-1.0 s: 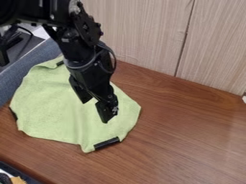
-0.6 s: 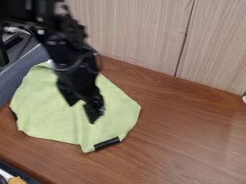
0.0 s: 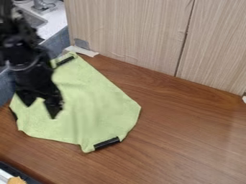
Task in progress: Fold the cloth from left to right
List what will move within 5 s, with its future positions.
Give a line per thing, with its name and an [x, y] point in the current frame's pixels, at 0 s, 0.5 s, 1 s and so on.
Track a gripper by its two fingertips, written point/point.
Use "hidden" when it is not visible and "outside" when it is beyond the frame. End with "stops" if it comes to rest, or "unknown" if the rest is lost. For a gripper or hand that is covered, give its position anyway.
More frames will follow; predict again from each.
light green cloth: [74, 105] [74, 105] [74, 105] [74, 105] [74, 104] [84, 104] [94, 103] [115, 105] [143, 114] [153, 121] [155, 124]
black robot gripper: [28, 106]/[53, 119] [6, 117]/[33, 124] [2, 125]/[28, 130] [15, 125]/[28, 128] [18, 122]/[25, 124] [49, 108]/[55, 111] [80, 93]/[85, 97] [123, 93]/[127, 97] [162, 117]/[165, 120] [172, 138]/[176, 142] [173, 147]/[176, 151]

